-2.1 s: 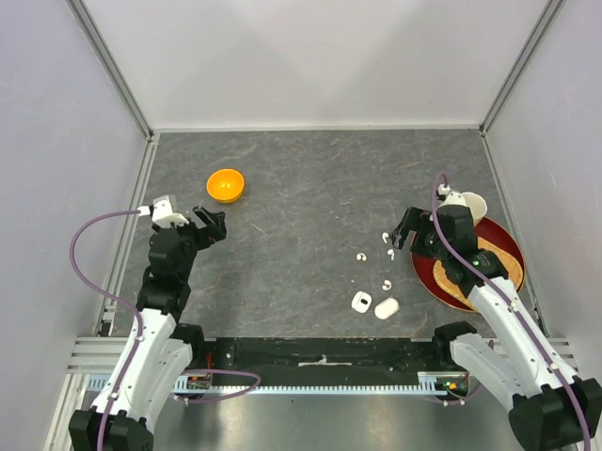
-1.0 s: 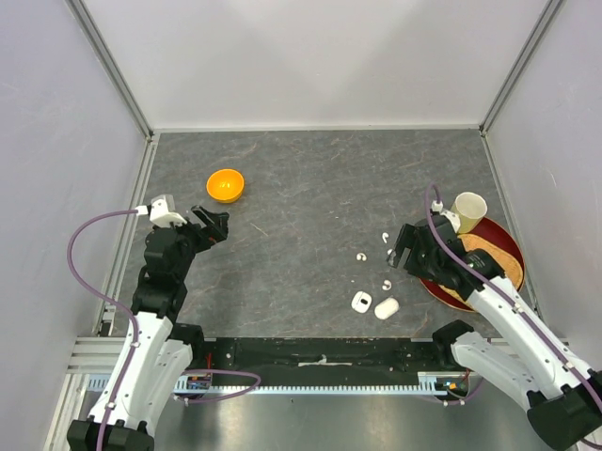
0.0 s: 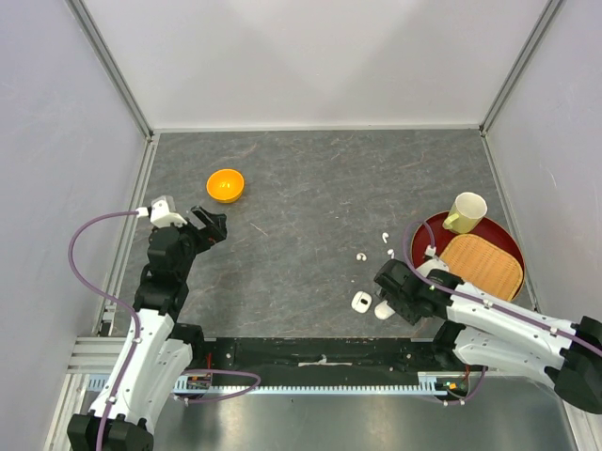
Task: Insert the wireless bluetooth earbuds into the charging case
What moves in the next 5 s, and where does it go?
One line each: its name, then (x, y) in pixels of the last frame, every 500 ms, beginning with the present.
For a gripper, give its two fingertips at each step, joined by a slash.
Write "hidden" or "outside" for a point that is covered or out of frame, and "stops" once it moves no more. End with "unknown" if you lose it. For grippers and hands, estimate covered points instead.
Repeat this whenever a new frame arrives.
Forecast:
white oval charging case: (387, 308) (387, 308) (387, 308) (387, 308) (387, 308) (387, 308) (378, 293) (356, 258) (334, 231) (320, 227) (319, 229)
robot's left gripper: (197, 227)/(222, 215) (196, 229)/(221, 216) (196, 229)/(221, 216) (196, 229)/(221, 217) (196, 229)/(221, 217) (196, 230)/(222, 217) (200, 230)/(225, 218) (224, 219)/(246, 216) (263, 222)/(283, 225) (290, 226)/(309, 231) (309, 227)/(324, 232)
robot's right gripper: (380, 295)/(399, 311) (382, 292)/(398, 310) (385, 296)/(400, 314) (382, 298)/(397, 315) (384, 298)/(397, 315) (387, 299)/(397, 313) (387, 299)/(395, 310) (367, 255)/(376, 264) (337, 207)/(343, 217) (321, 217)/(325, 226) (320, 220)/(324, 230)

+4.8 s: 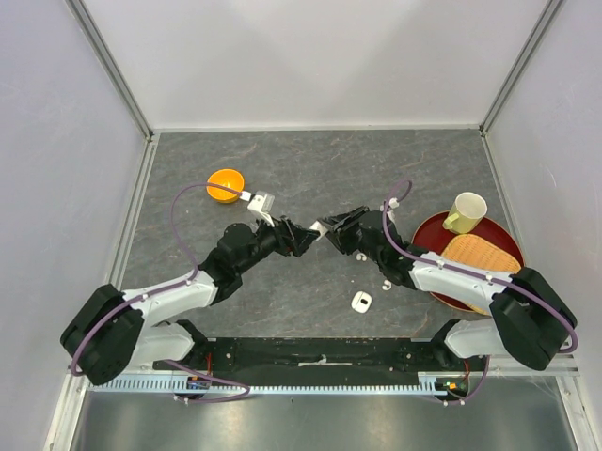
white oval charging case: (319, 229) (319, 228) (319, 227) (311, 229) (304, 233) (308, 241) (308, 244) (307, 245) (306, 244) (306, 238) (308, 236)
robot's left gripper: (302, 226)/(319, 232) (312, 227)/(322, 230) (318, 229)/(323, 230) (314, 227)/(318, 229) (302, 235)/(306, 239) (307, 243)/(311, 249) (308, 245)/(312, 250) (309, 243)/(312, 248) (300, 231)/(315, 248) (299, 230)/(311, 244) (303, 230)/(312, 242)
robot's right gripper: (321, 220)/(325, 230) (321, 220)/(324, 229) (320, 219)/(324, 229) (320, 212)/(329, 233) (315, 224)/(330, 238) (307, 231)/(316, 241) (308, 237)/(315, 247) (308, 239)/(313, 246) (308, 238)/(312, 246) (309, 230)/(310, 238) (311, 228)/(310, 238)

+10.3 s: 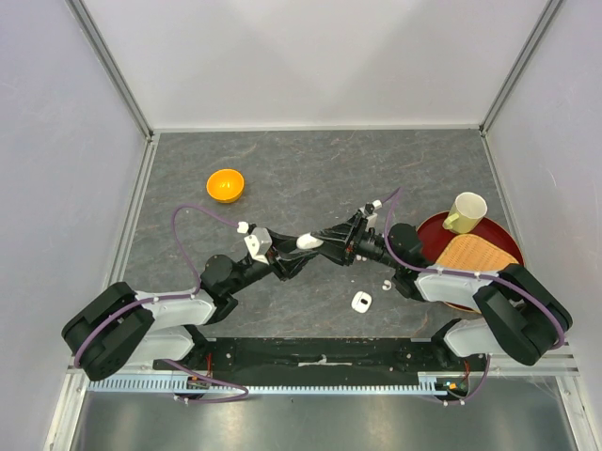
white oval charging case: (309, 241) (309, 242) (308, 243) (308, 243) (308, 243) (308, 243) (309, 244) (310, 246) (296, 247) stops
robot's left gripper: (312, 239)/(318, 251) (312, 240)/(318, 250) (312, 240)/(318, 249) (312, 241)/(317, 247) (312, 240)/(318, 249) (312, 241)/(317, 247) (313, 242)/(317, 248) (314, 245)/(318, 252) (300, 245)/(305, 252) stops
robot's right gripper: (312, 235)/(311, 245) (311, 236)/(310, 246) (311, 237)/(310, 246) (310, 237)/(310, 247) (310, 238)/(310, 247) (310, 238)/(310, 248) (311, 238)/(310, 250) (310, 233)/(313, 252) (323, 220)/(341, 226) (305, 247)/(327, 240) (302, 250)/(324, 243)

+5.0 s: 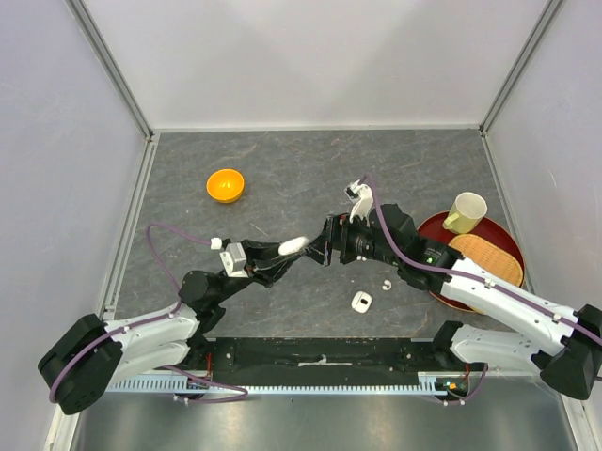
robot's right gripper: (302, 250)/(324, 243) (301, 249)/(323, 243) (301, 242)/(322, 239) (301, 239)/(322, 236) (306, 231)/(326, 227) (302, 239)/(318, 237) (293, 241)/(303, 242) (294, 240)/(298, 242) stops

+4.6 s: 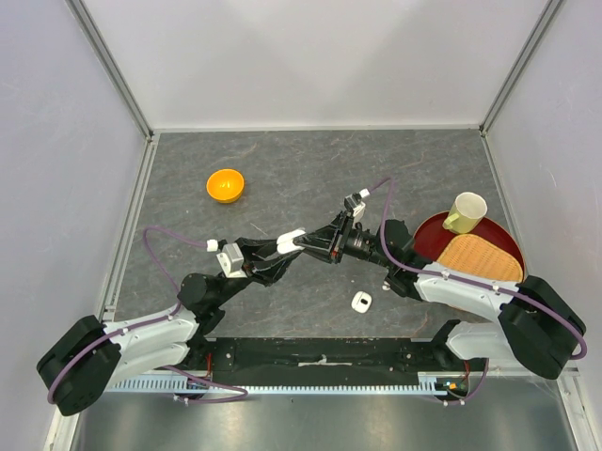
robot's left gripper: (293, 237)/(300, 249) (295, 240)/(299, 247) (290, 237)/(294, 244) (281, 235)/(286, 241) (289, 239)/(293, 246) (289, 237)/(293, 244) (287, 245)/(291, 252) stops
robot's right gripper: (295, 242)/(295, 246) (295, 241)/(295, 245) (299, 243)/(305, 253) (343, 220)/(359, 226) (383, 270)/(395, 275) (390, 282)/(399, 288) (386, 285)/(393, 290) (386, 285)/(392, 288) stops

